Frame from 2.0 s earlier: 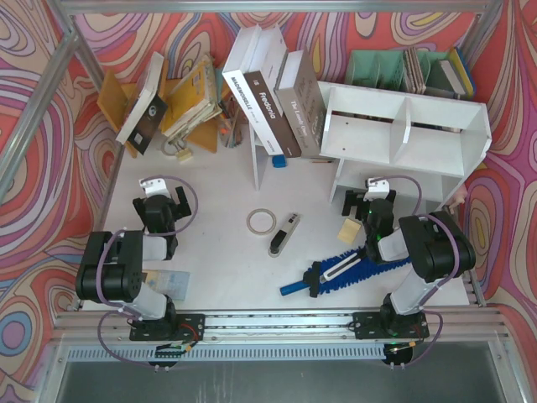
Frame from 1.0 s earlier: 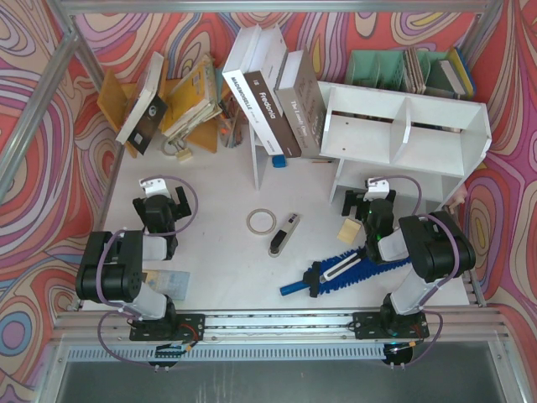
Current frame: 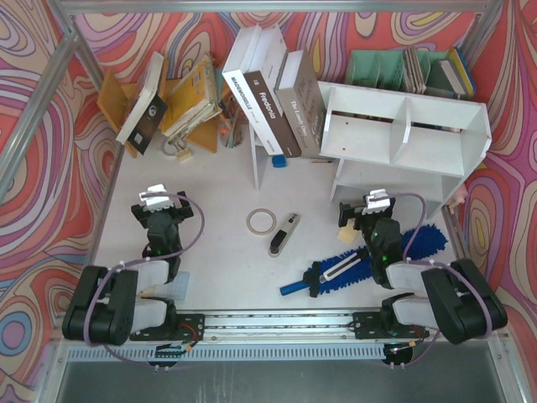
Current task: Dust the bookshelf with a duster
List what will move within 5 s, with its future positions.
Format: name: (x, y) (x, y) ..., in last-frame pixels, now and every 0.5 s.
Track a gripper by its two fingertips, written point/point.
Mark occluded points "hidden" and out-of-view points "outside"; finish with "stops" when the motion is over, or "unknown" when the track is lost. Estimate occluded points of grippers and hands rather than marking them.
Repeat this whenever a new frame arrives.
robot's left gripper: (150, 203)/(179, 196) (140, 203)/(169, 191) (138, 207)/(164, 189) (129, 227)/(158, 208) (134, 236)/(164, 218) stops
robot's right gripper: (342, 201)/(370, 196) (342, 196)/(370, 192) (346, 198)/(371, 202) (323, 225)/(349, 227) (300, 264)/(326, 262) (296, 275)/(314, 275) (299, 277)/(312, 277) (300, 278)/(311, 278) (302, 278)/(312, 278) stops

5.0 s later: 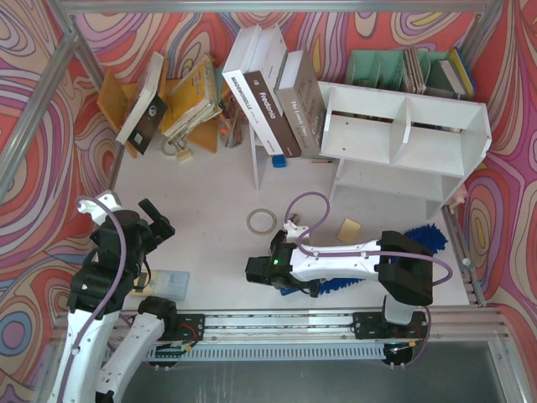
black clip: (313, 279) (314, 279) (313, 275) (306, 269) hidden (250, 264) (244, 270) stops
robot's right gripper: (306, 278)/(313, 278) (311, 277)/(314, 277) (312, 273)/(314, 273) (307, 265)/(308, 265) (277, 254)/(277, 254) (255, 262)/(255, 262) (240, 266)/(248, 263) (253, 257)/(263, 255) (300, 260)/(313, 263) (331, 258)/(342, 264) (338, 262)/(348, 270)

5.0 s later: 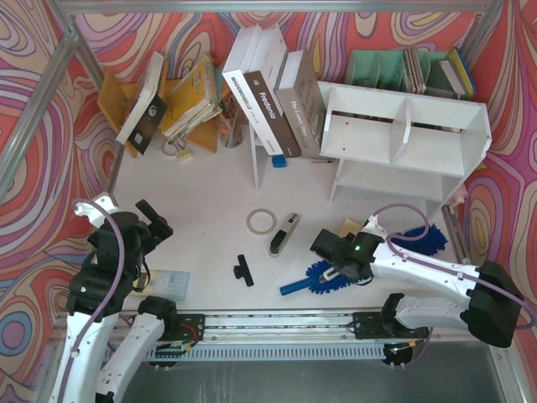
white utility knife with black end: (343, 265) (343, 266) (343, 266) (343, 266) (340, 260) (323, 249) (305, 245) (300, 246) stops
robot's left gripper: (134, 239)/(162, 220) (134, 239)/(162, 220) (134, 239)/(162, 220) (134, 239)/(162, 220) (134, 239)/(162, 220) (134, 239)/(162, 220) (134, 239)/(163, 220) (134, 239)/(163, 220) (135, 239)/(164, 220) (139, 238)/(168, 222) (171, 235)/(196, 220)
robot's right gripper: (338, 262)/(348, 270) (335, 263)/(345, 271) (336, 264)/(346, 272) (338, 264)/(345, 270) (336, 257)/(343, 263) (318, 247)/(325, 252) (299, 243)/(306, 248) (294, 243)/(303, 249) (302, 234)/(314, 244) (330, 250)/(352, 268) (350, 253)/(373, 274)

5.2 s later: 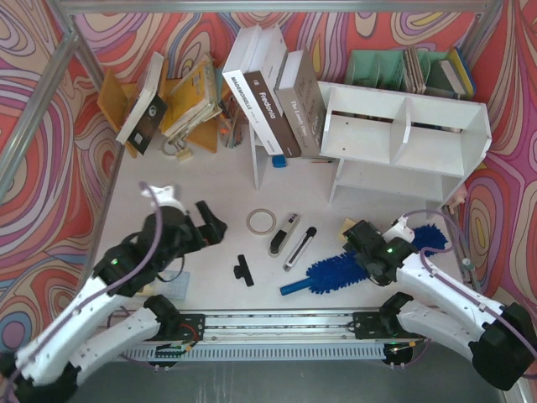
blue fluffy duster: (369, 262) (369, 262) (367, 260) (366, 257) (367, 247) (369, 236) (370, 231) (371, 229) (374, 225) (376, 228) (378, 231)
robot's left gripper: (197, 233)/(225, 226) (255, 238)/(286, 247) (269, 240)/(299, 252) (276, 240)/(305, 256) (284, 246)/(310, 267) (283, 251)/(306, 275) (279, 252)/(297, 272) (293, 268)/(297, 275) (297, 268)/(302, 275) (306, 268)/(312, 276) (306, 271)/(311, 279)
robot's right gripper: (353, 249)/(375, 270) (355, 246)/(375, 268) (361, 252)/(373, 267) (365, 258)/(366, 260) (367, 249)/(368, 250) (369, 237)/(370, 238) (368, 235)/(368, 236) (367, 232)/(367, 233) (368, 228)/(372, 236) (362, 221)/(373, 240) (364, 225)/(368, 233)

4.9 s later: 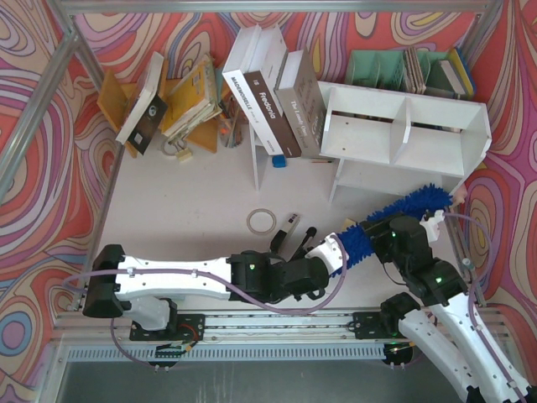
blue fluffy duster: (377, 233) (382, 228) (381, 229) (386, 226) (386, 227) (386, 230) (372, 204) (353, 131) (332, 113) (321, 150) (310, 136)
robot's left gripper: (306, 270)/(311, 278) (306, 267)/(315, 280) (303, 262)/(319, 284) (312, 279)/(317, 287) (308, 280)/(313, 287) (305, 285)/(311, 293) (296, 271)/(303, 279) (293, 231)/(303, 236) (289, 213)/(299, 217) (284, 235)/(294, 238) (281, 232)/(291, 235)
robot's right gripper: (362, 224)/(369, 237) (366, 225)/(366, 225) (366, 225)/(366, 226) (368, 225)/(369, 227) (369, 215)/(376, 232) (394, 188)/(414, 208) (420, 173)/(448, 191) (405, 195)/(436, 206) (408, 195)/(440, 205) stops

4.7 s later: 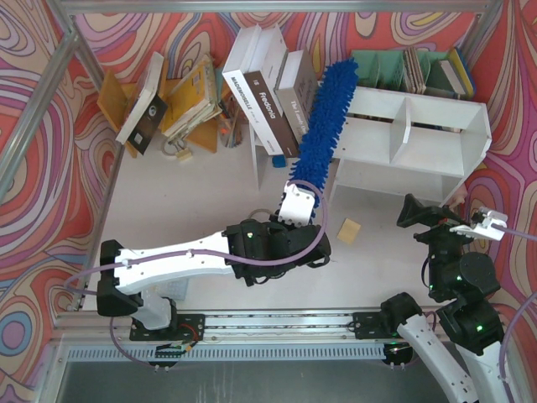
blue fluffy duster: (319, 152) (302, 124) (310, 138) (313, 142) (317, 138) (353, 153) (387, 168) (391, 180) (392, 183) (392, 186) (386, 190)
robot's left gripper: (285, 238)/(295, 241) (278, 221)/(287, 223) (283, 233)/(292, 236) (283, 225)/(292, 228) (285, 232)/(294, 234) (302, 238)/(310, 243) (317, 246)/(326, 253) (320, 252)/(328, 260) stops
robot's right gripper: (410, 195)/(442, 206) (411, 195)/(443, 206) (411, 195)/(443, 206) (411, 194)/(443, 206) (407, 194)/(439, 205) (368, 166)/(392, 170) (352, 168)/(367, 175) (361, 174)/(364, 177) (363, 175)/(366, 179) (366, 176)/(368, 180) (364, 169)/(376, 185)

